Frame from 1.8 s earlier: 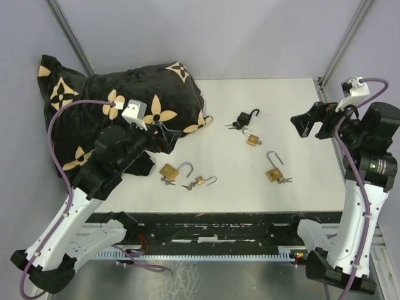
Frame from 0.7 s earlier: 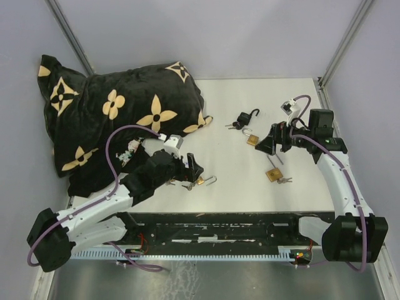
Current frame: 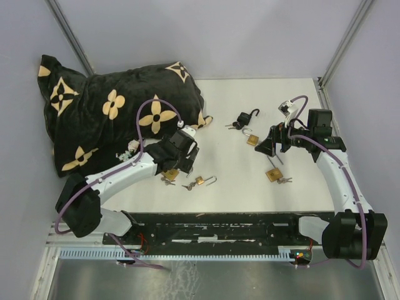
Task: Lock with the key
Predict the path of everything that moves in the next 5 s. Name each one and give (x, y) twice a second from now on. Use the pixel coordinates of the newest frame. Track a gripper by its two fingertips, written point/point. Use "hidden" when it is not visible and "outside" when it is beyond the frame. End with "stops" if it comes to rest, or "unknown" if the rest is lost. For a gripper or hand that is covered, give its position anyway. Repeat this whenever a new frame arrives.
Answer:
large brass padlock with keys: (174, 171) (174, 171) (175, 171) (179, 170) (183, 168) (186, 168) (185, 168) (184, 168) (185, 168) stops
robot's left gripper: (166, 156)/(185, 164) (159, 158)/(178, 161) (162, 170)/(180, 170) (167, 174)/(182, 172) (174, 177)/(184, 175) (174, 177)/(182, 175) (173, 174)/(179, 172) (173, 176)/(177, 175) (175, 175)/(177, 174) (176, 174)/(177, 174) (180, 175)/(181, 174)
robot's right gripper: (256, 148)/(268, 139) (255, 148)/(267, 139) (255, 148)/(266, 139) (254, 149)/(265, 140) (243, 152)/(252, 146) (231, 157)/(239, 155) (216, 164)/(225, 163) (196, 164)/(205, 162) (192, 167)/(201, 167) (189, 166)/(197, 166) (186, 169)/(194, 168)

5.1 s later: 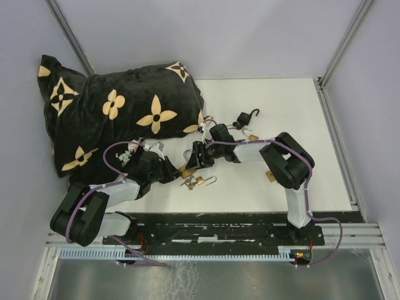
large brass padlock with keys: (188, 167) (188, 166) (188, 165) (187, 164) (186, 164) (198, 164) (213, 163) (227, 166) (232, 174) stops
robot's left gripper: (180, 175)/(181, 174) (181, 174)/(182, 174) (181, 174)/(182, 174) (181, 175)/(182, 174) (182, 176)/(183, 176) (180, 177)/(183, 177) (174, 154)/(183, 161) (197, 154)/(203, 174) (218, 162)/(222, 182) (221, 167)/(225, 180) (221, 170)/(224, 179)
robot's right gripper: (186, 169)/(194, 168) (188, 168)/(193, 168) (189, 168)/(191, 168) (188, 167)/(191, 167) (186, 169)/(189, 169) (191, 169)/(193, 169) (209, 151)/(210, 149) (235, 170)/(234, 166) (241, 179)/(239, 175) stops

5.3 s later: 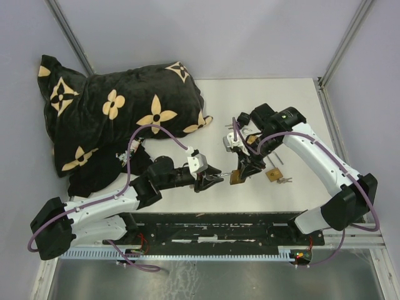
large brass padlock with keys: (231, 176) (231, 175) (230, 177) (228, 177) (223, 171) (218, 165) (216, 159) (214, 155) (212, 154) (213, 155) (217, 159)
robot's left gripper: (221, 172)/(223, 178) (222, 175)/(223, 176) (221, 177)/(222, 177) (219, 176)/(219, 176) (214, 170)/(214, 170) (209, 162)/(210, 162) (206, 156)/(207, 156) (203, 153)/(203, 154) (201, 152)/(202, 153) (200, 150)/(204, 156) (197, 155)/(202, 163)
robot's right gripper: (239, 178)/(237, 174) (238, 175)/(236, 172) (236, 177)/(235, 174) (234, 178)/(232, 175) (228, 174)/(226, 168) (222, 169)/(220, 164) (220, 164)/(218, 160) (218, 156)/(217, 152) (217, 154)/(216, 152) (218, 156)/(218, 154) (222, 159)/(221, 157)

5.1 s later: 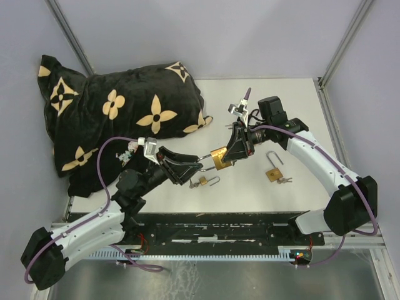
large brass padlock with keys: (217, 159) (217, 160) (218, 160) (222, 160) (225, 164) (228, 169) (231, 176) (231, 181) (233, 184) (247, 180) (259, 179)
robot's left gripper: (198, 156)/(202, 163) (203, 164)/(205, 169) (205, 165)/(206, 167) (210, 164)/(210, 164) (214, 166)/(214, 166) (219, 168)/(219, 168) (225, 175)/(225, 175) (223, 182)/(223, 182) (224, 183)/(224, 183) (241, 177)/(241, 177) (253, 178)/(253, 178)
robot's right gripper: (222, 160)/(221, 157) (223, 160)/(222, 157) (223, 160)/(222, 157) (227, 162)/(227, 159) (231, 169)/(230, 164) (233, 174)/(232, 169) (238, 181)/(237, 176) (240, 184)/(237, 176) (248, 184)/(244, 169) (268, 179)/(265, 162) (267, 181)/(264, 166)

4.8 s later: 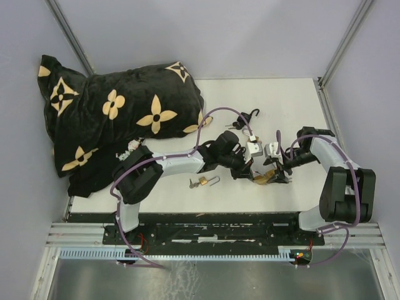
large brass padlock with keys: (259, 179) (262, 180) (265, 181) (266, 182) (267, 182) stops
robot's left gripper: (253, 177)/(253, 177) (256, 178)/(256, 178) (261, 180)/(261, 180) (261, 182)/(261, 182) (262, 181)/(262, 181) (264, 181)/(264, 181) (267, 179)/(267, 179) (268, 179)/(268, 179) stops
robot's right gripper: (267, 182)/(264, 165) (271, 187)/(268, 173) (272, 184)/(271, 178) (272, 184)/(271, 180) (272, 186)/(271, 181) (272, 186)/(272, 182) stops

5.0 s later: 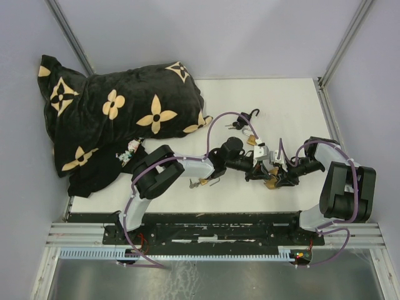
large brass padlock with keys: (270, 181) (271, 181) (272, 182) (273, 182) (274, 182) (274, 183) (271, 183) (263, 180) (252, 171) (247, 172) (239, 170)
robot's left gripper: (270, 180)/(270, 180) (271, 181)/(271, 181) (272, 182)/(272, 182) (274, 184)/(274, 184) (275, 184)/(275, 184) (275, 186)/(275, 186) (273, 185)/(273, 185) (259, 184)/(259, 184) (245, 170)/(245, 170) (240, 173)/(240, 173) (229, 169)/(229, 169)
robot's right gripper: (274, 186)/(274, 182) (274, 186)/(274, 182) (276, 186)/(275, 183) (277, 187)/(277, 184) (278, 188)/(278, 184) (278, 189)/(278, 185) (277, 189)/(276, 185) (269, 184)/(268, 181) (255, 166)/(254, 162) (248, 157)/(245, 147) (253, 149)/(259, 130)

